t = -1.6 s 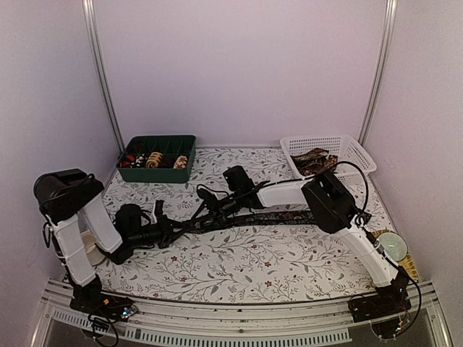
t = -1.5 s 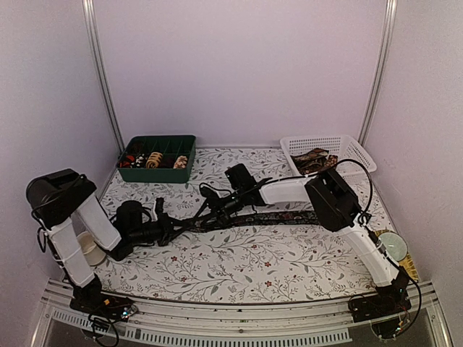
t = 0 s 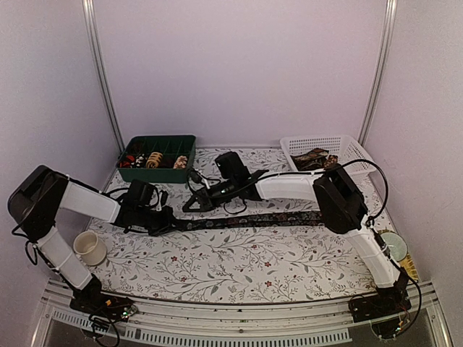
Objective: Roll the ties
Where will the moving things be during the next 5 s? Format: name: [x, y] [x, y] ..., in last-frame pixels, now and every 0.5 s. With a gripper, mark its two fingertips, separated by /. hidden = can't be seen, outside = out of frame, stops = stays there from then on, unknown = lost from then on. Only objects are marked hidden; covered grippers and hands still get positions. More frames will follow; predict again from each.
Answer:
robot's left gripper: [181, 226]/[181, 226] [180, 226]/[180, 226] [180, 225]/[181, 224] [180, 223]/[182, 222] [183, 222]/[186, 220] [188, 225]/[190, 223] [188, 222]/[190, 222] [187, 221]/[189, 221] [187, 224]/[189, 223] [184, 231]/[186, 231] [183, 234]/[185, 233]
robot's right gripper: [184, 210]/[186, 209] [188, 223]/[191, 224] [188, 223]/[190, 224] [188, 223]/[191, 224] [189, 221]/[190, 222] [191, 221]/[193, 222] [193, 219]/[198, 223] [194, 218]/[200, 222] [199, 219]/[207, 221] [207, 239]/[212, 219] [182, 236]/[181, 208]

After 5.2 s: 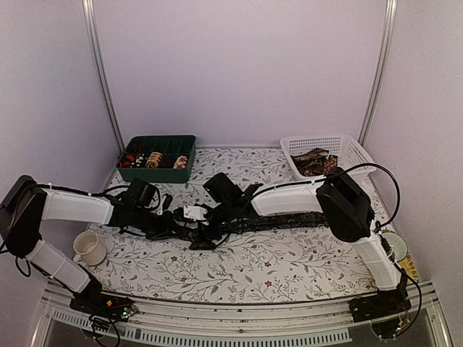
robot's left gripper: [182, 235]/[183, 234] [180, 236]/[182, 235] [178, 237]/[182, 236] [178, 236]/[183, 234] [179, 239]/[183, 237] [178, 237]/[179, 237] [173, 227]/[173, 227] [168, 226]/[169, 226] [174, 224]/[174, 225] stops
robot's right gripper: [191, 249]/[189, 223] [190, 249]/[189, 228] [189, 248]/[188, 232] [187, 246]/[187, 236] [188, 245]/[189, 237] [190, 248]/[196, 226] [204, 243]/[214, 227] [224, 219]/[233, 220] [224, 216]/[234, 221] stops

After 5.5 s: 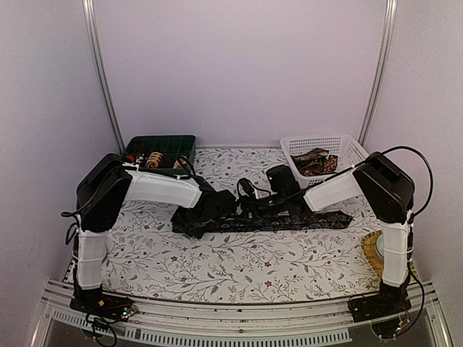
robot's left gripper: [180, 227]/[184, 229] [183, 227]/[190, 231] [188, 224]/[198, 228] [187, 217]/[197, 221] [158, 208]/[174, 205] [164, 221]/[177, 211] [173, 223]/[180, 215] [175, 227]/[180, 219] [177, 228]/[183, 220] [181, 228]/[185, 221] [186, 225]/[188, 223]
robot's right gripper: [226, 215]/[235, 221] [226, 217]/[236, 222] [226, 217]/[236, 222] [226, 216]/[236, 221] [213, 196]/[221, 201] [189, 210]/[194, 213] [185, 217]/[190, 221] [184, 222]/[188, 226] [187, 222]/[192, 226] stops

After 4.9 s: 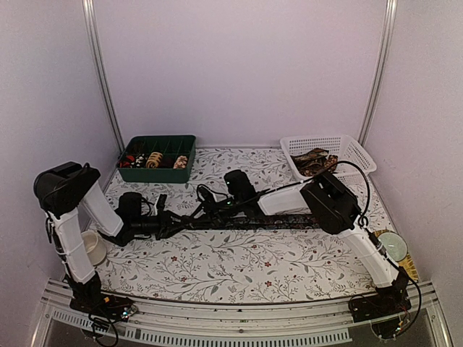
dark floral tie: [271, 222] [270, 221] [267, 219] [265, 225] [266, 240] [265, 246] [265, 245] stops
robot's left gripper: [186, 226]/[188, 222] [186, 224]/[186, 223] [178, 218]/[179, 217] [174, 216]/[175, 215] [177, 218]/[178, 218] [176, 217]/[178, 216] [182, 210]/[184, 210] [178, 212]/[180, 212] [176, 215]/[178, 216] [177, 217]/[181, 219] [180, 216]/[189, 220]
robot's right gripper: [190, 220]/[194, 225] [190, 220]/[196, 225] [224, 208]/[235, 207] [235, 218]/[245, 214] [235, 240]/[247, 235] [242, 236]/[256, 231] [242, 237]/[256, 232] [241, 239]/[255, 233] [240, 239]/[254, 234] [239, 241]/[253, 235] [239, 236]/[254, 231]

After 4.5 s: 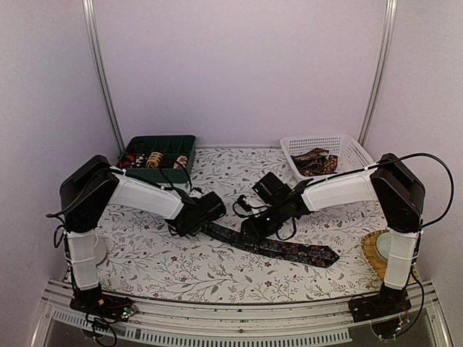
robot's left gripper: [177, 217]/[182, 219] [180, 216]/[189, 220] [179, 210]/[196, 217] [155, 196]/[173, 194] [163, 216]/[175, 212] [170, 213]/[180, 209] [174, 214]/[182, 211] [176, 215]/[184, 211] [172, 214]/[179, 209] [179, 216]/[184, 211] [181, 218]/[184, 214]
robot's right gripper: [239, 241]/[253, 235] [239, 235]/[254, 230] [238, 221]/[253, 218] [214, 187]/[227, 189] [184, 201]/[195, 206] [182, 210]/[192, 216] [183, 212]/[190, 217] [187, 218]/[190, 219] stops

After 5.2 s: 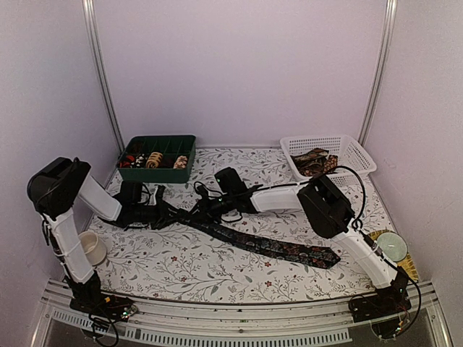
robot's right gripper: [187, 219]/[189, 221] [187, 216]/[196, 221] [208, 223]/[219, 225] [221, 221]/[229, 218] [204, 209]/[214, 194] [206, 234]/[212, 220] [207, 228]/[209, 223] [204, 234]/[208, 225] [207, 232]/[210, 224] [211, 227]/[214, 220] [212, 229]/[213, 224]

